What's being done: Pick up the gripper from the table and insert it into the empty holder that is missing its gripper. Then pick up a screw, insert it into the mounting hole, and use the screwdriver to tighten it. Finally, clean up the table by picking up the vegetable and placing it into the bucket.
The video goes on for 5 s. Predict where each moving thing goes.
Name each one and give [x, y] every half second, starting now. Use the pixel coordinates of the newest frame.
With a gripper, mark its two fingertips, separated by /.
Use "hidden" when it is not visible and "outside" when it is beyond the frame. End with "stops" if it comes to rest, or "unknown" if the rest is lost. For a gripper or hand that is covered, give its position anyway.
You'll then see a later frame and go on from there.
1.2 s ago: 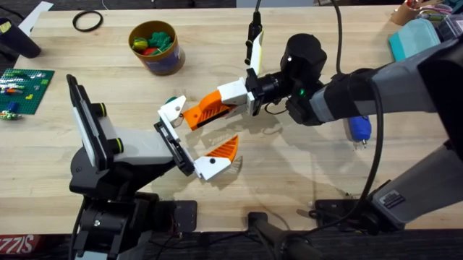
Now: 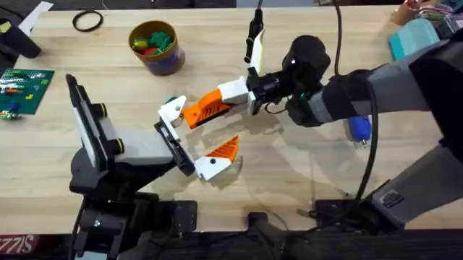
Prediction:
orange ribbed gripper finger: [205, 115] [202, 110] [197, 108] [198, 112] [193, 110] [205, 120] [213, 127] [213, 126] [212, 125] [208, 123] [202, 119]
left gripper: [224, 103]/[239, 135] [223, 103]/[237, 133] [219, 102]/[235, 131] [221, 105]/[239, 144] [215, 103]/[236, 137] [228, 118]/[242, 157] [237, 127]/[247, 171] [236, 126]/[246, 169] [235, 124]/[246, 168] [231, 122]/[245, 162] [225, 117]/[243, 155]
right gripper: [195, 117]/[199, 122] [192, 112]/[196, 118] [186, 109]/[191, 115] [187, 112]/[192, 118] [181, 110]/[186, 115] [177, 106]/[188, 115] [185, 109]/[197, 118] [201, 115]/[209, 123] [217, 121]/[221, 127] [212, 120]/[216, 126] [204, 117]/[208, 123]

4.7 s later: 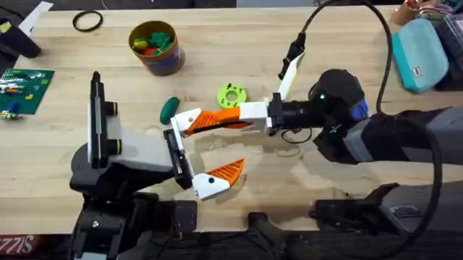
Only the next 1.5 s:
left gripper: [228, 120]/[244, 158] [224, 115]/[242, 152] stops
right gripper: [210, 119]/[213, 125] [200, 116]/[205, 121] [196, 113]/[200, 119] [195, 115]/[200, 121]

